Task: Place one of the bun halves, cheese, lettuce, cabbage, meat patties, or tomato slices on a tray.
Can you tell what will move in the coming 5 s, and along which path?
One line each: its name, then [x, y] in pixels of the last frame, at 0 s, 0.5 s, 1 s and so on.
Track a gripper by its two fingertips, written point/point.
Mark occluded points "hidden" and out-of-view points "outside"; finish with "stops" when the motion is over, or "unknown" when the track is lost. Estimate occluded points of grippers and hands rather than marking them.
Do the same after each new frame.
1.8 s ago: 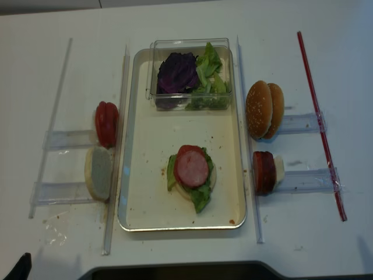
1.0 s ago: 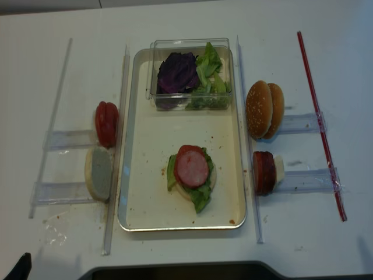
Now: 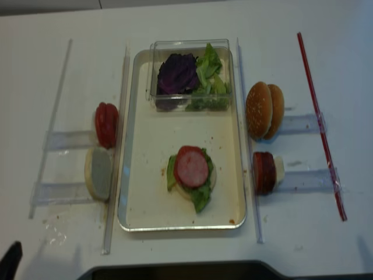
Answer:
black robot gripper: [18, 243]/[10, 279] [13, 188]/[5, 257] [56, 131]/[44, 175] [90, 77]/[73, 99] [124, 36]/[105, 45] [154, 26]/[138, 28] [175, 37]/[163, 37] [186, 55]/[175, 54] [189, 66]/[178, 64] [190, 73]/[178, 70] [191, 78]/[179, 74]

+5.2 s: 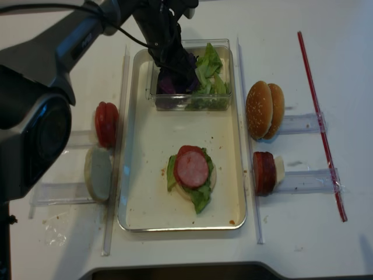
purple cabbage leaf: [177, 73] [177, 74] [176, 74] [176, 65] [177, 55] [174, 47] [166, 44] [158, 41] [151, 63] [146, 103] [159, 129]
black robot gripper: [191, 78]/[180, 74] [190, 78]/[181, 75] [188, 78]/[182, 75] [188, 68]/[182, 65] [188, 57]/[182, 54] [184, 49]/[179, 46] [174, 46]/[169, 44] [165, 43]/[159, 42] [157, 65]/[151, 64] [150, 107]/[145, 105] [165, 139]/[160, 135]

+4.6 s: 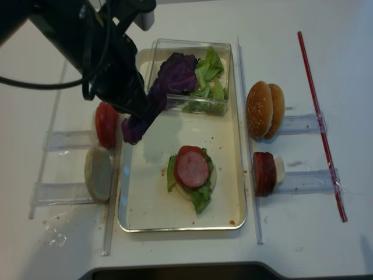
purple cabbage leaf: [145, 111] [162, 134] [176, 151] [181, 153] [189, 157] [190, 161] [190, 164] [190, 167] stops
black robot gripper: [149, 116]/[144, 113] [169, 144]/[164, 140] [186, 167]/[181, 162] [193, 173]/[187, 167] [201, 180]/[195, 174] [201, 184]/[196, 178] [202, 186]/[196, 180] [203, 189]/[196, 183] [204, 190]/[196, 183] [207, 186]/[193, 179] [211, 171]/[194, 165]

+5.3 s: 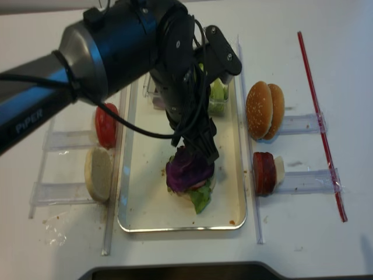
black robot gripper: [213, 159]/[195, 154] [197, 135]/[180, 134] [149, 95]/[135, 103] [99, 59]/[88, 75] [71, 61]/[60, 74] [44, 62]/[31, 72] [25, 92]/[14, 112] [30, 163]/[23, 203] [48, 232]/[48, 277] [37, 230]/[33, 279] [27, 228]/[20, 279]

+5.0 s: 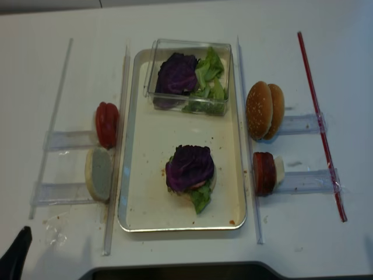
black robot gripper: [27, 228]/[20, 279] [21, 224]/[13, 279] [21, 231]/[13, 279] [23, 242]/[15, 279] [28, 249]/[20, 279] stops

